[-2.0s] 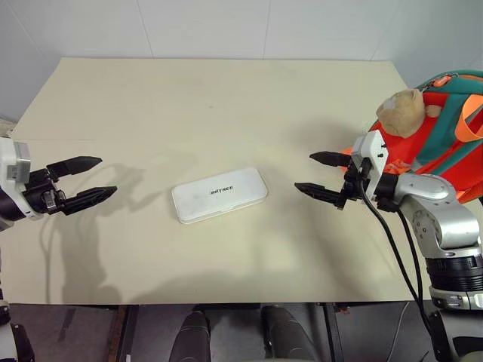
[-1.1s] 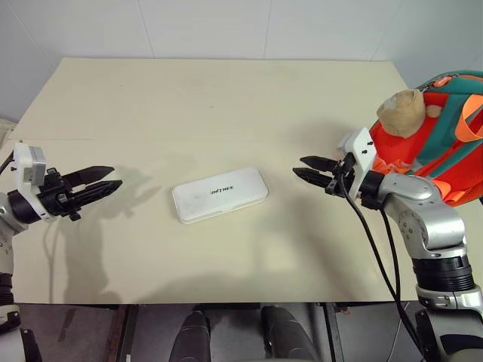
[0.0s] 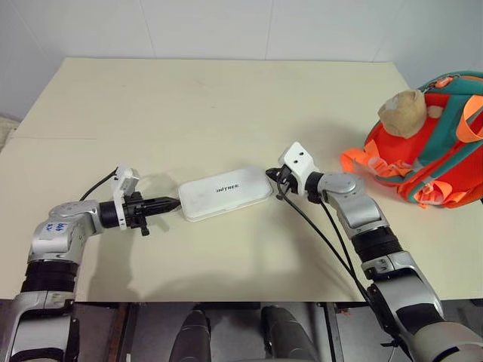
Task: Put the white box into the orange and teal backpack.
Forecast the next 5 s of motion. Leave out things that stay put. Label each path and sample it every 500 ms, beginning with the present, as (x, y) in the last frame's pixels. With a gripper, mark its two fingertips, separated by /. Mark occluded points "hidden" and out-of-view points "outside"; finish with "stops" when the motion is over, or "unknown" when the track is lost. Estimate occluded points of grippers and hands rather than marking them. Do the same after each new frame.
white box: (226, 194) (225, 197) (226, 205) (225, 224) (225, 225) (225, 225) (225, 225) (225, 225) (219, 223) (217, 221) (219, 218)
left gripper: (180, 201)/(181, 203) (178, 204)/(180, 207) (177, 207)/(178, 210) (174, 221)/(175, 224) (174, 221)/(175, 224) (162, 209)/(169, 215) (147, 193)/(161, 204) (165, 218)/(159, 220) (179, 213)/(173, 219) (186, 209)/(180, 216) (187, 211)/(183, 216)
right gripper: (266, 170)/(265, 173) (266, 176)/(265, 178) (270, 192)/(269, 195) (274, 214)/(273, 217) (274, 219)/(273, 222) (283, 208)/(280, 224) (294, 194)/(288, 226) (278, 209)/(274, 242) (272, 200)/(269, 233) stops

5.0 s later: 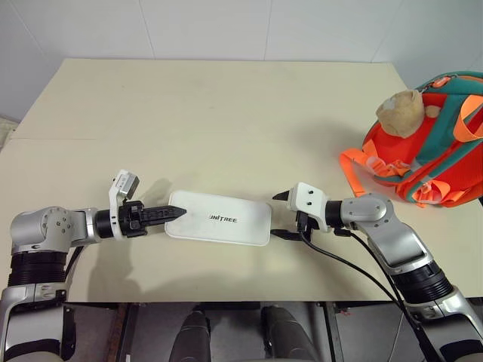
white box: (219, 218) (218, 194) (222, 175) (228, 177) (235, 179) (233, 179) (226, 178) (207, 166) (187, 156) (167, 147) (153, 139)
orange and teal backpack: (441, 140) (441, 140) (441, 140) (441, 140) (441, 140) (441, 140) (435, 138) (398, 142) (357, 158) (317, 175) (293, 184)
tan plush keychain: (403, 113) (407, 114) (410, 115) (410, 115) (410, 115) (408, 114) (392, 107) (342, 110) (300, 145) (258, 180) (234, 201)
left gripper: (187, 211)/(183, 216) (185, 191)/(181, 196) (188, 174)/(185, 180) (195, 176)/(191, 183) (202, 178)/(198, 185) (200, 178)/(196, 184) (194, 176)/(191, 183) (177, 165)/(174, 171) (155, 155)/(152, 161) (134, 145)/(131, 151) (115, 137)/(113, 144)
right gripper: (272, 198)/(269, 232) (315, 176)/(300, 204) (366, 157)/(338, 180) (418, 158)/(385, 173) (471, 159)/(432, 165) (442, 155)/(410, 152) (413, 149)/(397, 141) (347, 142)/(331, 137) (330, 171)/(316, 177) (313, 201)/(301, 218) (302, 218)/(290, 241)

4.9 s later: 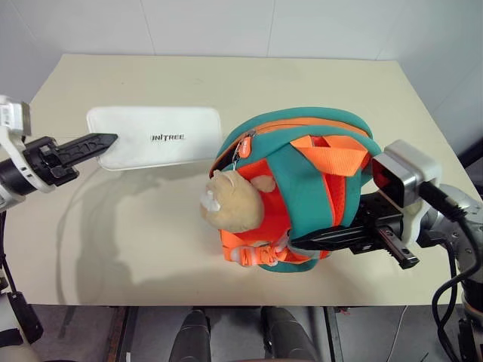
white box: (155, 137) (147, 147) (139, 158) (153, 170) (202, 164) hidden hidden hidden hidden hidden hidden
orange and teal backpack: (294, 185) (292, 182) (291, 179) (291, 175) (291, 173) (288, 175) stops
tan plush keychain: (234, 201) (234, 200) (233, 198) (230, 194) (219, 190) (217, 195) (224, 193) (225, 188) (227, 185) (229, 183) (217, 187)
left gripper: (118, 136)/(115, 142) (102, 142)/(104, 154) (85, 149)/(92, 167) (98, 158)/(108, 179) (170, 146)/(174, 168) (222, 157)/(224, 181) (213, 146)/(220, 178) (187, 135)/(203, 174) (202, 156)/(225, 196) (216, 171)/(230, 194) (207, 177)/(214, 193)
right gripper: (303, 219)/(291, 243) (297, 214)/(286, 235) (292, 208)/(281, 227) (288, 203)/(278, 220) (285, 203)/(275, 220) (280, 203)/(270, 220) (278, 204)/(267, 220) stops

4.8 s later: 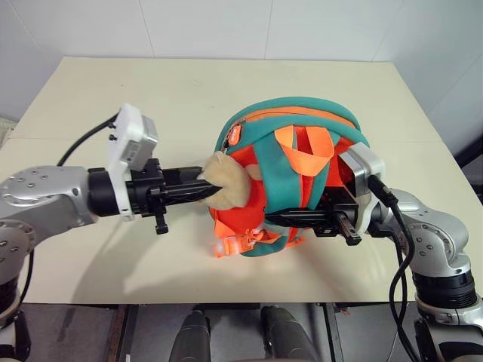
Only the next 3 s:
orange and teal backpack: (287, 173) (282, 174) (277, 176) (272, 177) (277, 177) (281, 177) (282, 177)
tan plush keychain: (225, 182) (205, 196) (185, 210) (175, 225) (180, 215) (185, 206) (188, 203)
left gripper: (214, 172)/(223, 188) (195, 184)/(201, 200) (177, 196)/(179, 213) (167, 209)/(168, 227) (164, 192)/(165, 218) (161, 175)/(163, 208) (149, 159)/(154, 196)
right gripper: (275, 201)/(264, 218) (276, 202)/(266, 218) (278, 203)/(267, 219) (279, 204)/(269, 219) (290, 199)/(274, 225) (301, 194)/(280, 230) (312, 198)/(295, 238)

